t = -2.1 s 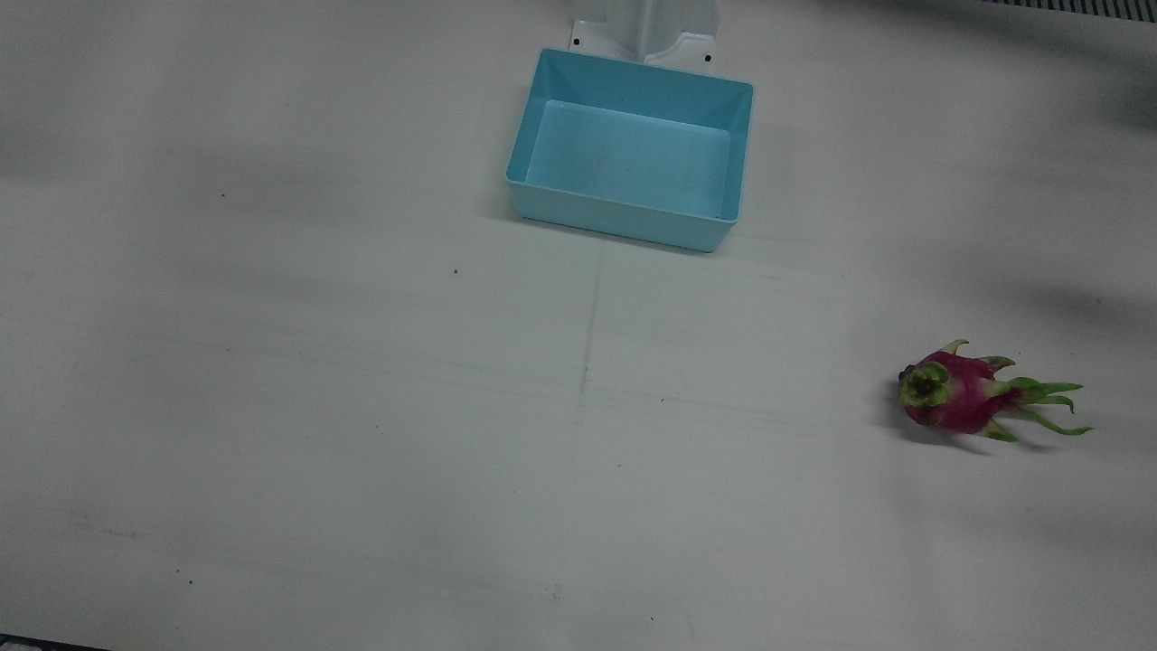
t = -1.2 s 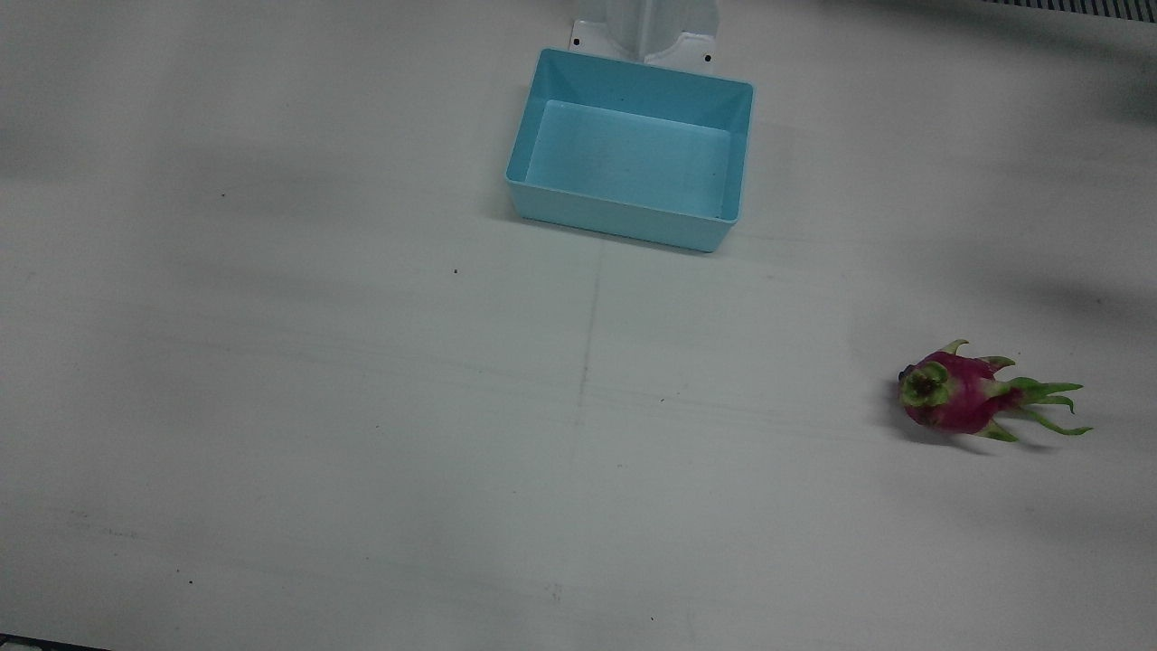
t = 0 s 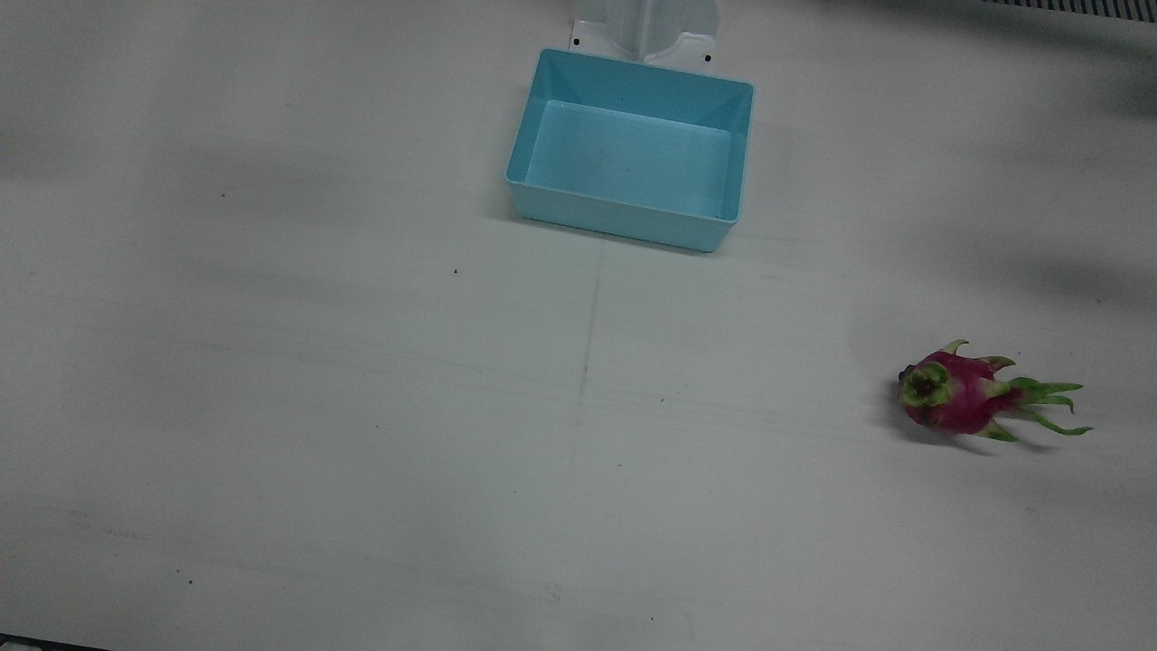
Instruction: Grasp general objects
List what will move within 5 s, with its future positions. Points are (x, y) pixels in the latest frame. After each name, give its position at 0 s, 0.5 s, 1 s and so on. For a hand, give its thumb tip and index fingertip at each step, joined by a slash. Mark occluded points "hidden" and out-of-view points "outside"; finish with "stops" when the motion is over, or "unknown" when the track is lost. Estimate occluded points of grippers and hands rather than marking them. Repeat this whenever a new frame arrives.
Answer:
five-fingered robot hand: outside outside outside outside outside outside (1048, 287)/(1004, 477) (1065, 265)/(1050, 455) (1076, 244)/(1069, 421) (1083, 224)/(1078, 383) (1084, 211)/(1090, 376)

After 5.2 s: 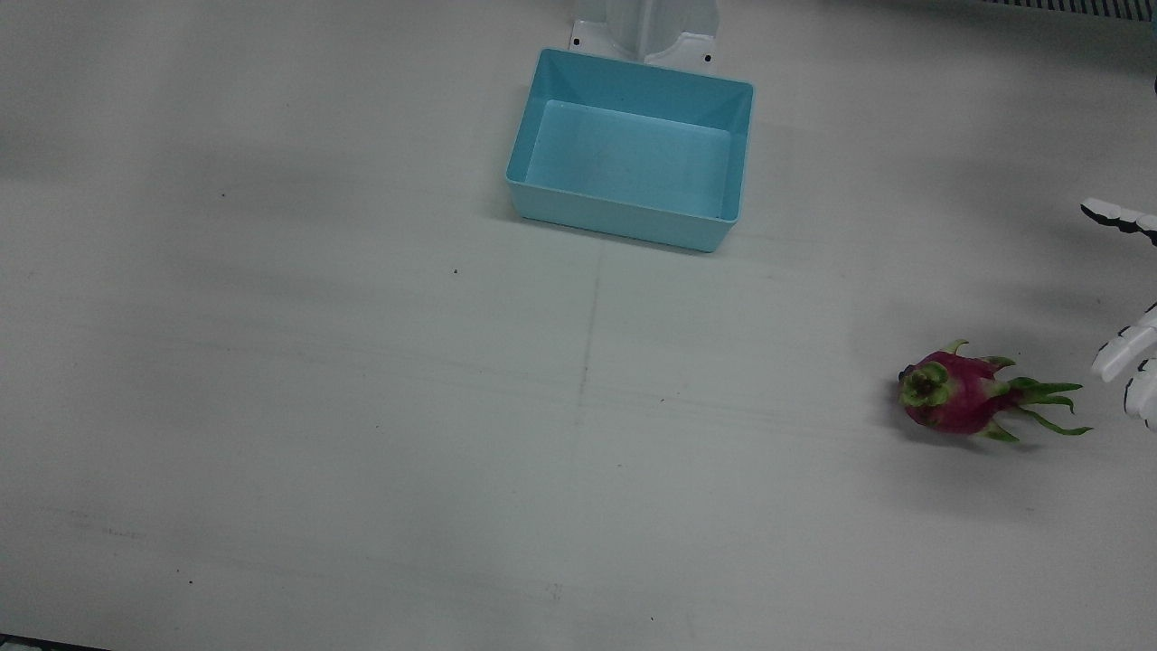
five-fingered robot hand: (1085, 206)/(1096, 373) (1045, 235)/(1053, 406) (1005, 263)/(1010, 440) (968, 289)/(970, 470) (955, 291)/(959, 468) (943, 293)/(948, 467) (936, 299)/(944, 469) (929, 305)/(940, 473) (922, 311)/(936, 476) (921, 307)/(929, 464) (920, 303)/(922, 452)

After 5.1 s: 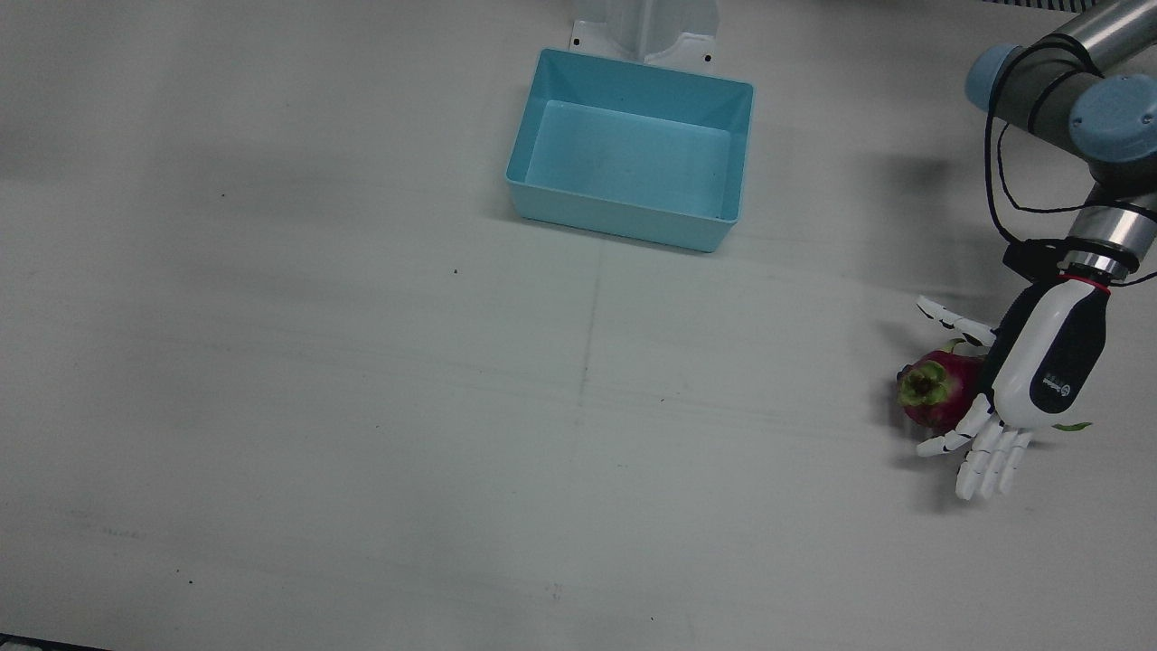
five-fingered robot hand: (920, 302)/(920, 450) (916, 312)/(921, 448) (913, 322)/(921, 447) (909, 332)/(922, 445) (907, 346)/(920, 442) (905, 359)/(917, 440) (904, 359)/(918, 439) (905, 353)/(921, 439) (906, 347)/(923, 439) (931, 320)/(950, 426) (962, 289)/(982, 408)

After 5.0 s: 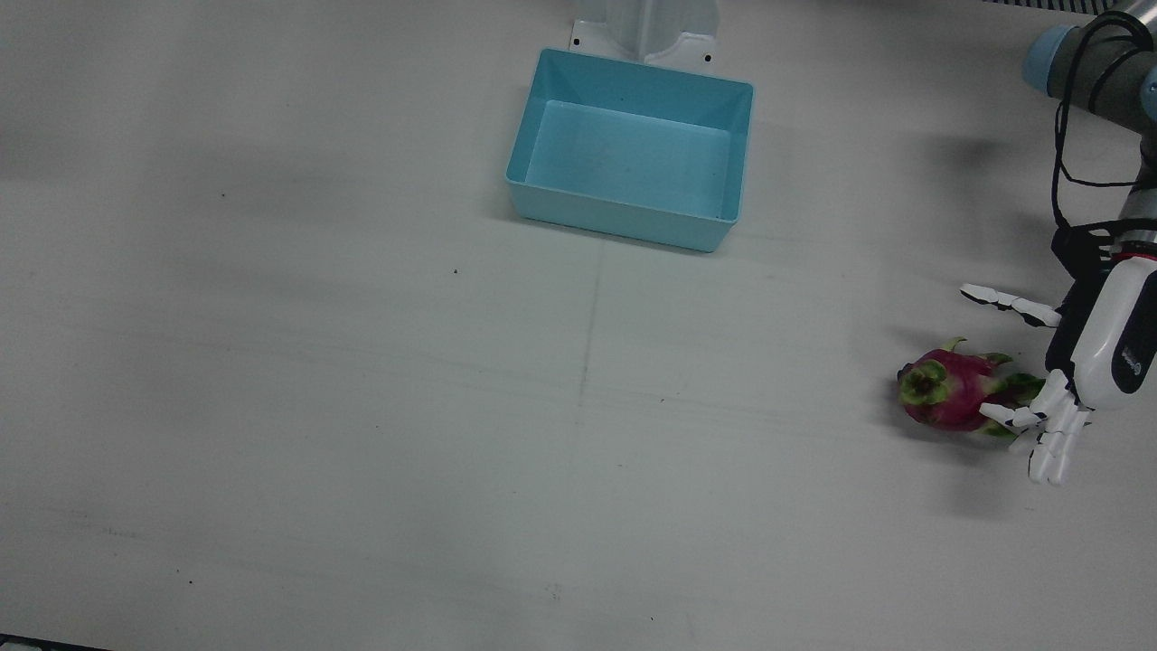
pink dragon fruit: (960, 391) (960, 391) (960, 391) (960, 391) (960, 391) (960, 391) (960, 391) (949, 385) (938, 374) (931, 348) (873, 294)
five-fingered robot hand: (962, 289)/(982, 409) (963, 289)/(983, 404) (965, 289)/(985, 400) (957, 304)/(973, 407) (944, 329)/(955, 422) (943, 338)/(955, 429) (942, 348)/(955, 435) (937, 342)/(939, 430) (930, 330)/(922, 420) (916, 303)/(908, 397) (863, 255)/(844, 343)

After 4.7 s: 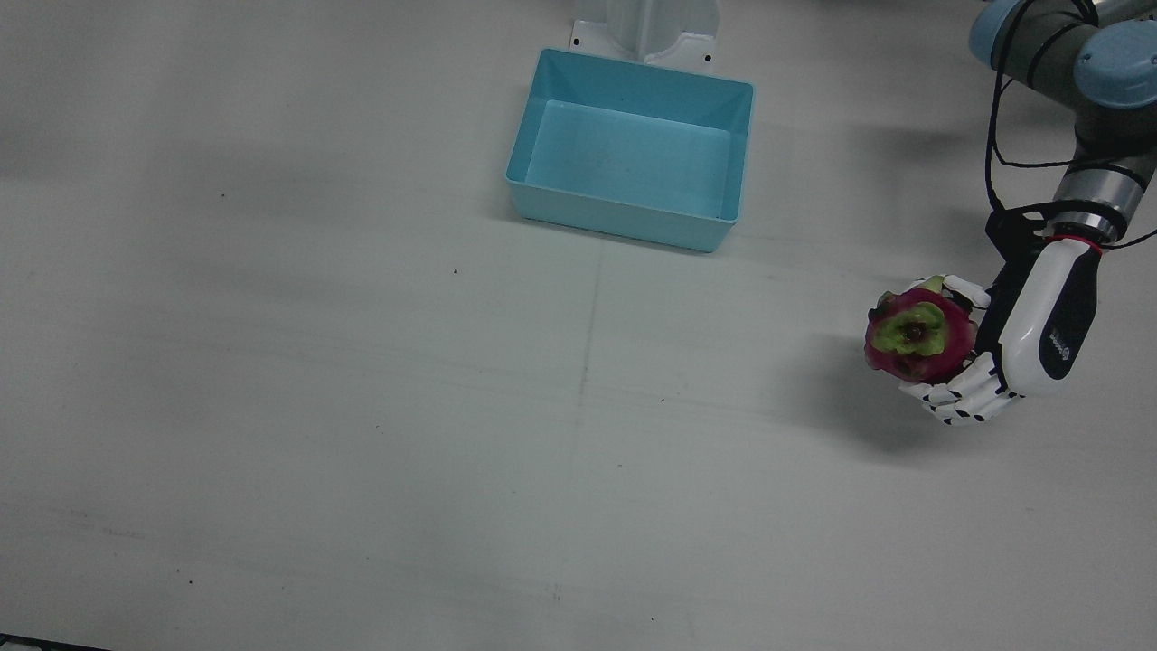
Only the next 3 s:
pink dragon fruit: (927, 336) (827, 259) (727, 182) (648, 133) (611, 142) (578, 146) (565, 121)
five-fingered robot hand: (909, 291)/(902, 387) (825, 224)/(796, 306) (740, 157)/(689, 224) (672, 111)/(606, 164) (639, 107)/(571, 148) (620, 107)/(548, 142) (680, 134)/(597, 194)

